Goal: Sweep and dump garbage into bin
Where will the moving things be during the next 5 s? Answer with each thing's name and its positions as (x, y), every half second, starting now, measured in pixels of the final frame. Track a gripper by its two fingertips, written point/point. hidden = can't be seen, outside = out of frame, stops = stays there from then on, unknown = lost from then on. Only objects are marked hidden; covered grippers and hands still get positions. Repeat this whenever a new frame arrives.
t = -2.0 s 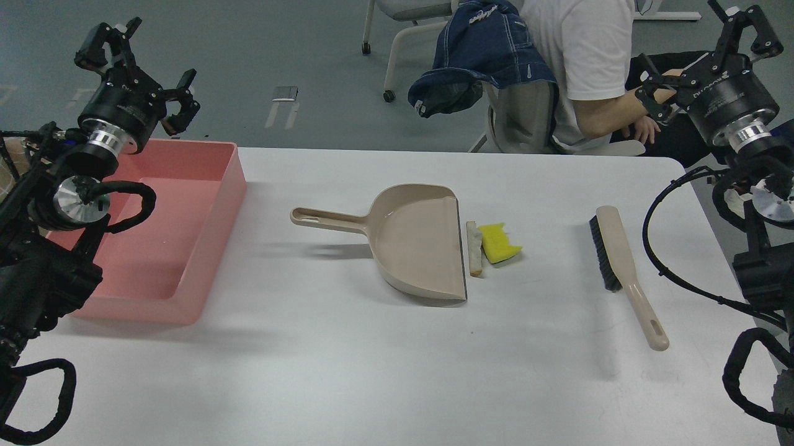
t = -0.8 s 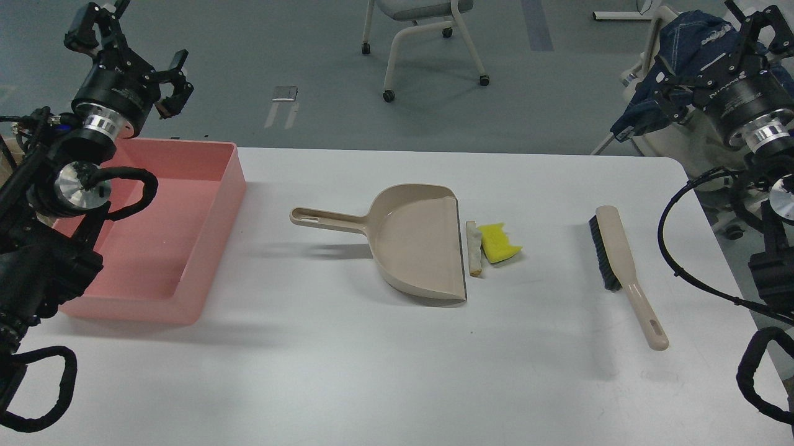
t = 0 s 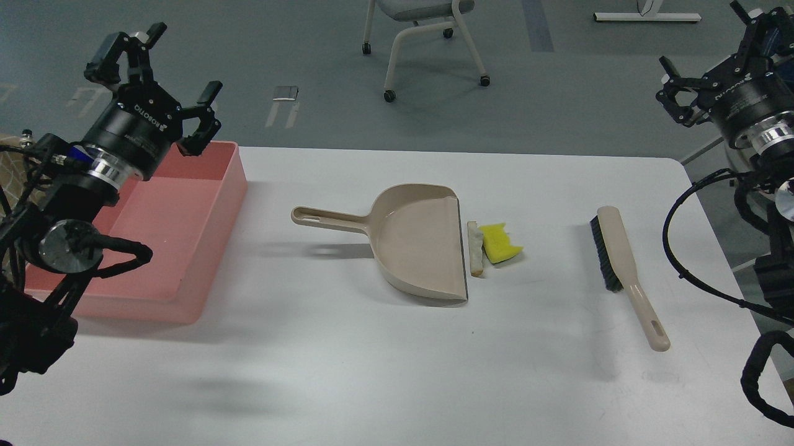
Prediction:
beige dustpan: (404, 238) (404, 238) (404, 238) (404, 238) (404, 238) (403, 235) (403, 235) (403, 235) (403, 234) (420, 205) (398, 197)
robot's left gripper: (158, 32)/(210, 85) (263, 174)/(287, 219) (311, 223)/(317, 251) (317, 218)/(323, 247) (310, 207)/(317, 238) (322, 194)/(328, 225) (326, 197)/(332, 228) (329, 193)/(333, 223) (335, 196)/(337, 209) (344, 196)/(344, 196) (325, 172)/(325, 172)
robot's right gripper: (735, 5)/(668, 56) (735, 21)/(669, 70) (750, 15)/(682, 65) (755, 21)/(687, 71) (756, 25)/(688, 75) (754, 28)/(687, 78) (755, 29)/(687, 79) (754, 32)/(687, 81) (754, 34)/(686, 83) (753, 34)/(686, 83) outside/(769, 81)

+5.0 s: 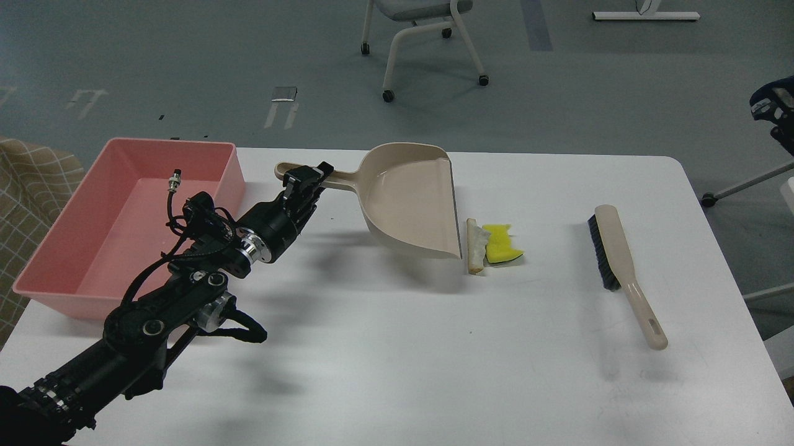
beige dustpan: (397, 197) (408, 228) (413, 240) (417, 242) (418, 243) (418, 243) (421, 245) (423, 244) (420, 238) (418, 231) (417, 223)
beige hand brush with black bristles: (623, 268) (623, 268) (623, 268) (623, 268) (623, 268) (623, 268) (585, 266) (505, 262) (478, 230) (575, 219) (644, 272)
piece of bread: (475, 247) (475, 247) (476, 247) (481, 249) (481, 249) (481, 249) (481, 249) (465, 246) (408, 225) (413, 219) (413, 213)
yellow sponge piece: (501, 245) (501, 245) (502, 246) (505, 246) (505, 247) (505, 247) (505, 247) (481, 245) (431, 241) (444, 235) (443, 224)
robot's left gripper: (324, 172)/(324, 172) (337, 193)/(337, 193) (347, 206)/(347, 206) (350, 208)/(350, 208) (349, 208)/(349, 209) (349, 208)/(349, 209) (352, 210)/(351, 211) (354, 208)/(354, 209) (352, 205)/(351, 206) (347, 202)/(347, 203) (345, 195)/(345, 197)
robot's right gripper: outside/(774, 85) (756, 119)/(781, 153) (662, 237)/(694, 250) (624, 273)/(656, 282) (627, 293)/(647, 299) (627, 304)/(628, 304) (599, 304)/(599, 304) (508, 303)/(508, 303) (489, 271)/(489, 271) (586, 259)/(586, 259) (646, 309)/(653, 311)

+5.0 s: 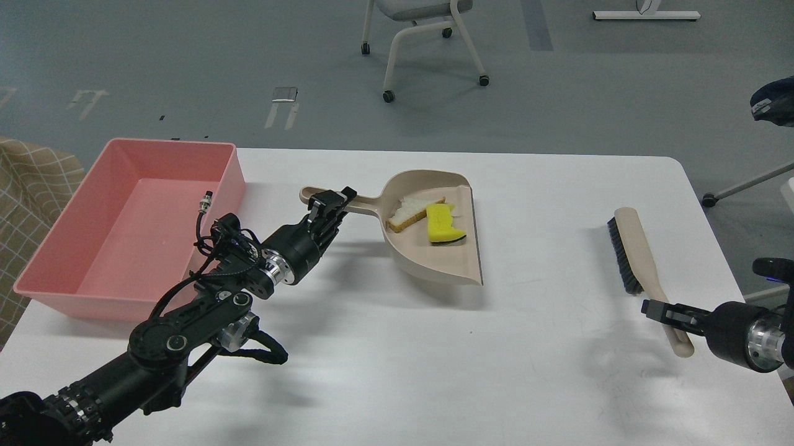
beige dustpan: (417, 223) (416, 221) (414, 220) (412, 219) (411, 216) (411, 216) (410, 212) (395, 186) (325, 121) (224, 120) (144, 137)
beige hand brush with black bristles: (644, 273) (659, 254) (662, 247) (661, 258) (661, 265) (662, 267) (643, 281) stops
piece of bread: (413, 213) (412, 212) (410, 211) (408, 209) (407, 206) (407, 206) (406, 203) (391, 177) (324, 113) (226, 114) (149, 133)
yellow sponge piece: (443, 224) (443, 222) (441, 221) (439, 220) (438, 217) (438, 217) (437, 213) (421, 186) (351, 124) (245, 131) (172, 148)
robot's left gripper: (345, 196)/(345, 197) (345, 193)/(344, 196) (342, 192)/(341, 194) (340, 191)/(340, 194) (339, 189)/(339, 192) (339, 188)/(338, 191) (339, 188)/(338, 191) (322, 169)/(322, 172) (234, 97)/(236, 102) (118, 97)/(120, 101) (18, 118)/(20, 123)
robot's right gripper: (646, 308)/(652, 310) (650, 286)/(681, 297) (645, 272)/(677, 286) (649, 295)/(689, 312) (649, 297)/(693, 315) (657, 302)/(675, 310) (649, 297)/(693, 316) (695, 187)/(733, 213) outside/(778, 127) outside/(792, 134) outside/(788, 148)

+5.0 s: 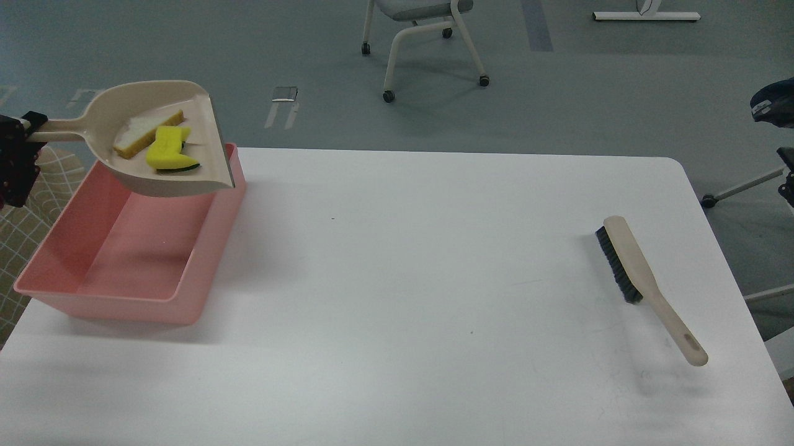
beige dustpan: (141, 138) (86, 178) (85, 155) (159, 76) (283, 112) (429, 200) (437, 218) (434, 230) stops
piece of bread: (146, 134) (106, 168) (181, 206) (179, 225) (174, 228) (174, 228) (174, 228) (174, 228) hidden (174, 228) (174, 228)
yellow sponge piece: (170, 149) (148, 198) (198, 213) (203, 216) (201, 216) (201, 216) (201, 216) (201, 216) hidden (201, 216) (201, 216)
robot's left gripper: (15, 118)/(17, 123) outside outside outside (247, 76)/(247, 80) (368, 168)/(367, 171) (363, 198)/(359, 217) (349, 184)/(343, 217) (297, 142)/(292, 178) (180, 29)/(217, 79) (106, 37)/(168, 80)
robot's right gripper: outside/(788, 149) outside/(791, 149) outside/(793, 148) outside/(792, 147) outside/(786, 143) outside/(785, 145) outside/(776, 151) outside/(772, 153) outside/(770, 158) outside/(766, 133) outside/(774, 110)

